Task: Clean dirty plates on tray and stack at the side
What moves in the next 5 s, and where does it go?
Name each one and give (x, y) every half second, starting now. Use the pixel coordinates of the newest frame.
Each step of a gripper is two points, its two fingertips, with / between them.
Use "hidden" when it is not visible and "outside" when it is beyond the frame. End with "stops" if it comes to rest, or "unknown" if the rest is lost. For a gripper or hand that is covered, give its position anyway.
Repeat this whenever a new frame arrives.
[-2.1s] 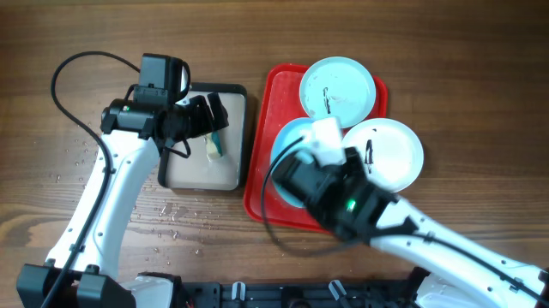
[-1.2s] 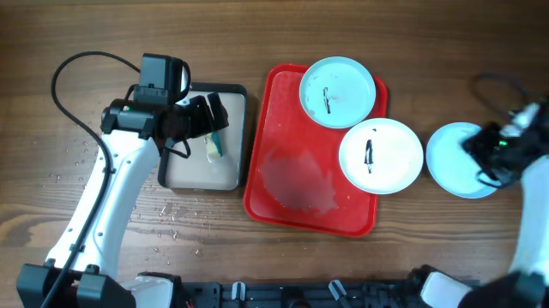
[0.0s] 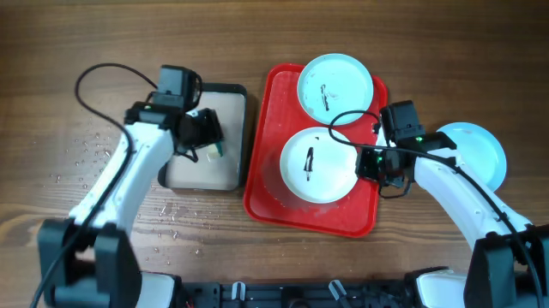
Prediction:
green and yellow sponge: (214, 144) (202, 152) (204, 151) (211, 148) (205, 149) (257, 152) (307, 155) (303, 154) (308, 147) (300, 141) (308, 140)
robot's left gripper: (194, 140)/(217, 133) (185, 153)/(198, 148) (205, 158)/(206, 158) (203, 140)/(203, 140) (199, 149)/(210, 146) (224, 129)/(225, 129) (319, 164)/(319, 164) (288, 152)/(288, 152) (322, 149)/(323, 149) (287, 156)/(287, 156) (327, 138)/(327, 138)
robot's right gripper: (358, 171)/(364, 173) (359, 177)/(365, 179) (359, 176)/(365, 178) (358, 174)/(364, 176) (358, 175)/(365, 176) (364, 163)/(372, 165) (351, 171)/(351, 171) stops

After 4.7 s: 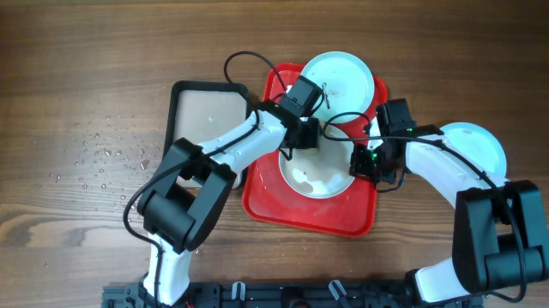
green and yellow sponge: (306, 139) (309, 141) (297, 152) (302, 145) (315, 138) (312, 150) (311, 170) (298, 165) (319, 171) (306, 163) (258, 143)
robot's left gripper: (305, 142)/(305, 142) (328, 146)/(329, 146) (284, 153)/(284, 153) (295, 139)/(295, 139) (336, 141)/(336, 141) (287, 145)/(287, 145) (318, 177)/(318, 177) (287, 170)/(287, 170) (310, 161)/(310, 161) (292, 174)/(292, 174) (257, 131)/(257, 131)

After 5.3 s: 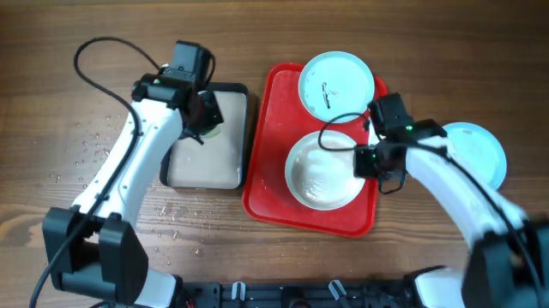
white plate: (325, 170) (329, 151) (326, 147) (322, 146) (325, 142) (332, 137) (323, 148) (372, 144) (460, 129) (466, 155) (468, 160)
green and yellow sponge: (208, 124) (206, 133) (205, 145) (206, 155) stops
robot's left gripper: (203, 124)/(203, 124) (203, 137)/(203, 137) (201, 138)/(203, 137) (195, 139)/(217, 132) (188, 141)/(226, 130) stops
robot's right gripper: (364, 169)/(364, 169) (363, 138)/(364, 138) (353, 137)/(353, 137) (346, 137)/(346, 137) (352, 130)/(352, 130) (353, 125)/(354, 125) (346, 128)/(347, 128) (388, 138)/(388, 138) (496, 178)/(497, 179) (403, 102)/(420, 106) (369, 96)/(372, 97)

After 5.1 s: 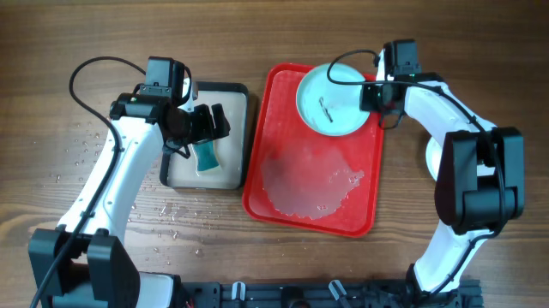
mint green plate: (335, 99) (316, 161) (310, 164) (310, 164) (310, 164) (305, 157) stops
green and yellow sponge: (205, 157) (205, 157) (205, 155) (205, 155) (208, 142) (294, 145) (290, 150) (297, 157) (313, 166) (306, 164) (297, 146)
robot's left gripper: (188, 141)/(226, 129) (185, 153)/(220, 137) (204, 162)/(204, 162) (193, 148)/(201, 145) (207, 132)/(207, 132) (293, 128)/(294, 128) (271, 149)/(271, 149) (312, 158)/(317, 157) (310, 167)/(321, 168) (277, 160)/(277, 160) (316, 161)/(316, 161)
robot's right gripper: (369, 104)/(370, 104) (352, 167)/(353, 168) (349, 151)/(363, 153) (347, 146)/(364, 148) (346, 153)/(358, 154) (343, 155)/(343, 155) (340, 157)/(340, 157) stops

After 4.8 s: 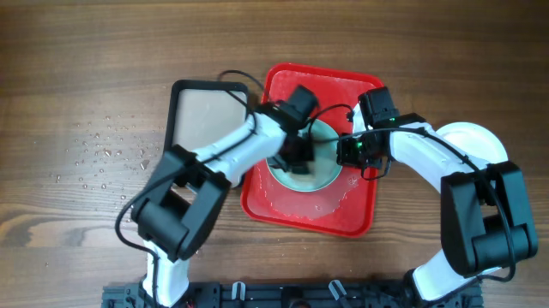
mint green plate: (305, 154) (305, 151) (305, 156) (317, 148) (317, 153) (317, 151) (317, 151) (317, 152) (318, 154) (320, 152) (330, 143)
green and yellow sponge: (300, 160) (293, 125) (276, 145) (287, 143) (287, 151) (288, 147) (287, 149) (287, 149) (257, 141) (210, 132) (207, 149)
robot's left gripper: (302, 165)/(302, 165) (287, 124)/(287, 124) (237, 125)/(237, 125) (265, 119)/(285, 120) (283, 146)/(283, 146) (274, 133)/(293, 139) (262, 143)/(262, 143) (268, 140)/(290, 148) (262, 147)/(263, 147) (201, 144)/(204, 143) (186, 128)/(226, 114)
robot's right gripper: (339, 160)/(340, 161) (339, 160)/(340, 160) (340, 157)/(340, 157) (355, 141)/(355, 141) (354, 144)/(354, 144) (354, 144)/(355, 144) (354, 145)/(354, 145) (354, 146)/(354, 146) (354, 147)/(354, 147) (355, 145)/(355, 145) (362, 126)/(362, 125)

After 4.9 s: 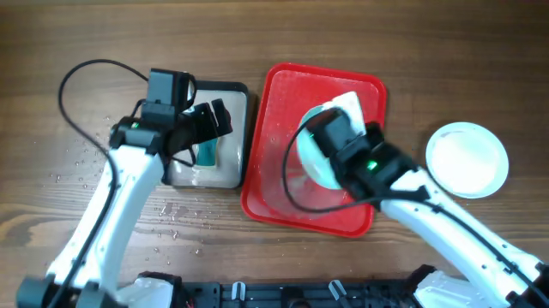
mint green plate: (329, 147) (333, 124) (335, 122) (429, 123) (467, 145) (468, 160) stops
robot's left gripper: (188, 131)/(226, 118) (185, 131)/(225, 118) (185, 131)/(225, 118) (186, 131)/(226, 118) (186, 131)/(226, 118) (186, 131)/(226, 118) (186, 131)/(226, 118) (186, 131)/(226, 118) (180, 131)/(222, 119) (154, 150)/(198, 149) (159, 164)/(200, 163)
robot's right gripper: (360, 132)/(360, 131) (352, 113)/(352, 113) (352, 111)/(352, 111) (434, 115)/(434, 115) (485, 158)/(502, 184) (401, 152)/(435, 158) (377, 171)/(421, 151) (370, 173)/(412, 153) stops

